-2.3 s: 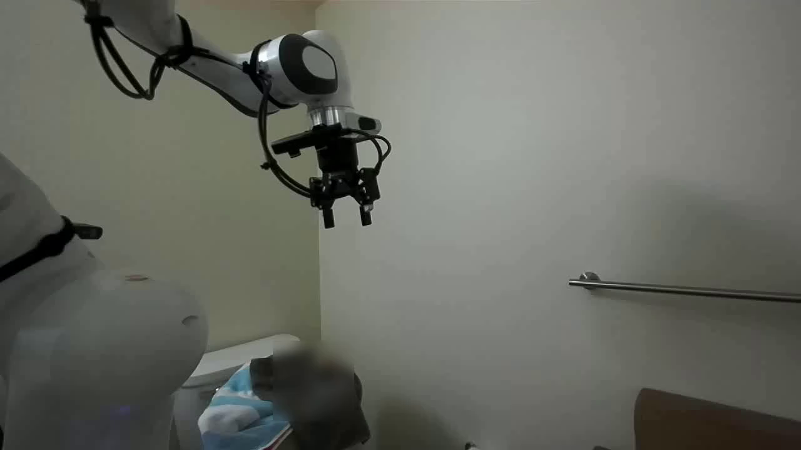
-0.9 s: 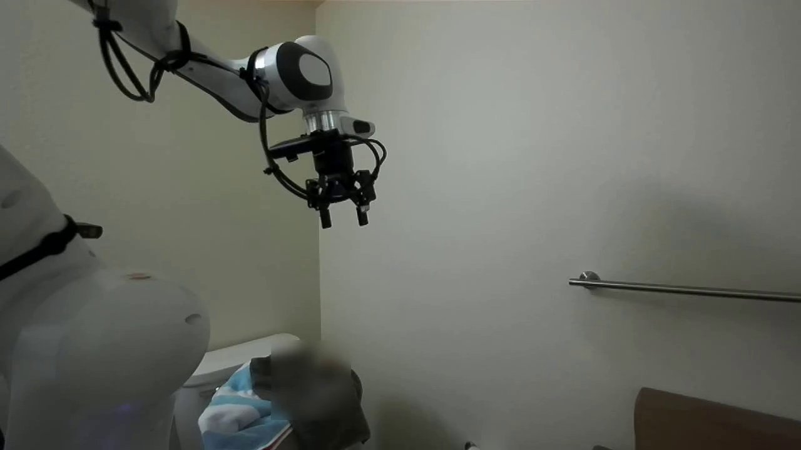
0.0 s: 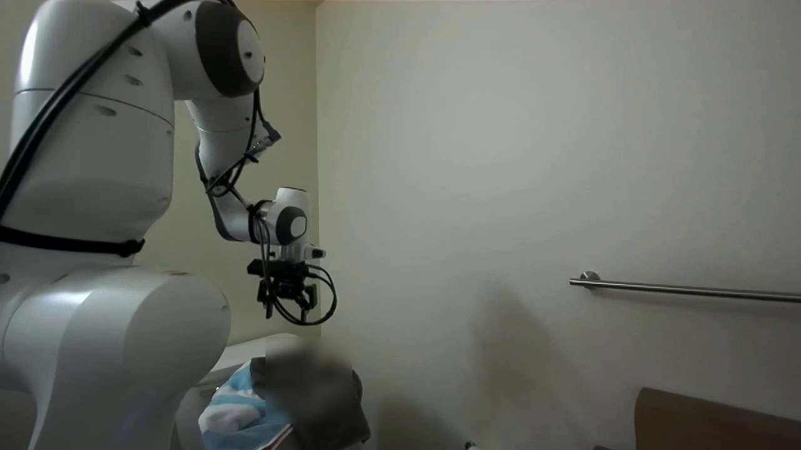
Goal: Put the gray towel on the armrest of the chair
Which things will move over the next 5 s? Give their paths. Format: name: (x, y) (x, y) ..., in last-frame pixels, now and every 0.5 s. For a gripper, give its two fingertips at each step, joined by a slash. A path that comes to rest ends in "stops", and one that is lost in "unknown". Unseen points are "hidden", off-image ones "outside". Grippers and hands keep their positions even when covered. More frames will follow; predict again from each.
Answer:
gripper: (302, 322)/(271, 318) (298, 331)/(267, 326) (271, 345)/(240, 338) (252, 374)/(221, 369) (262, 364)/(231, 372) (281, 355)/(252, 366) (285, 366)/(255, 374) (282, 376)/(253, 383) (279, 385)/(261, 389) (273, 388)/(268, 389) (276, 380)/(272, 381)

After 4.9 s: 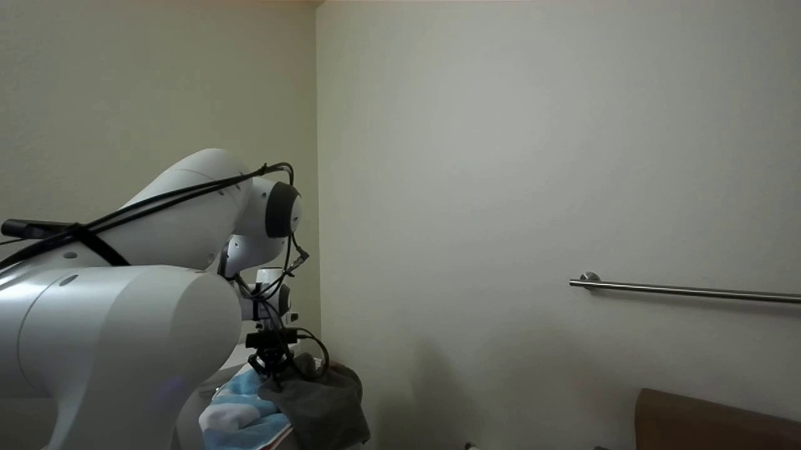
gray towel: (318, 404) (319, 399) (318, 391) (319, 383) (320, 369) (318, 349) (336, 331) (388, 333) (403, 350) (415, 331) (513, 314)
blue and white striped towel: (249, 414) (248, 406) (252, 399) (256, 396) (254, 405) stops
gripper: (274, 385)/(270, 385) (280, 359)/(276, 360) (288, 338)/(284, 339) (298, 324)/(294, 324) (301, 306)/(297, 306) (309, 286)/(306, 286) (332, 259)/(329, 259) (390, 251)/(386, 252) (400, 263)/(396, 263) (419, 250)/(415, 250) (505, 214)/(501, 216)

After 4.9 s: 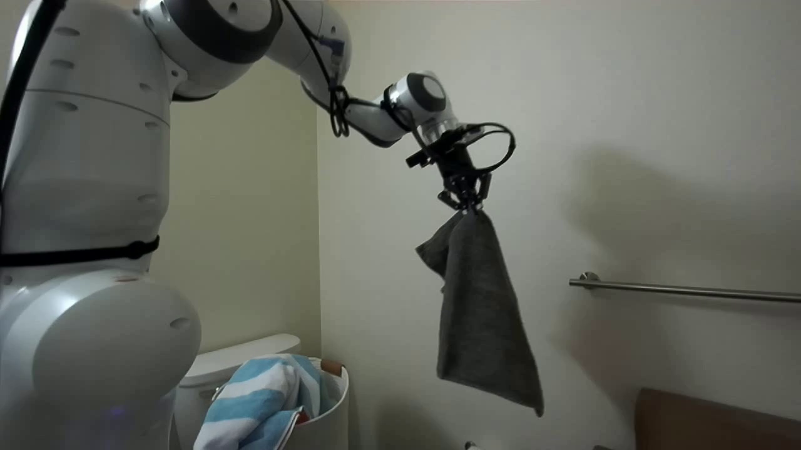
gray towel: (481, 312) (603, 319) (621, 359) (619, 389) (622, 405) (629, 418) (636, 430) (633, 435) (606, 440) (534, 445) hidden
gripper: (478, 223)/(474, 224) (588, 195)/(583, 197) (628, 241)/(623, 244) (625, 301)/(620, 303) (633, 298)/(627, 299) (711, 331)/(704, 333) (683, 363)/(676, 364) (663, 381)/(656, 382) (643, 390)/(636, 391) (530, 438)/(526, 438) outside

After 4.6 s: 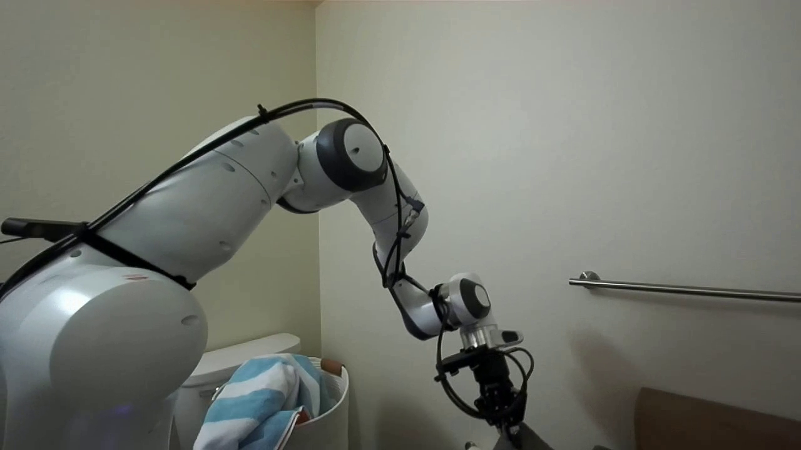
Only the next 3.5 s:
gray towel: (518, 446) hidden hidden (487, 447) hidden hidden hidden hidden
gripper: (519, 448)/(515, 448) outside outside outside (514, 439)/(473, 431) (503, 408)/(463, 401) (490, 397)/(452, 392) (490, 398)/(451, 392)

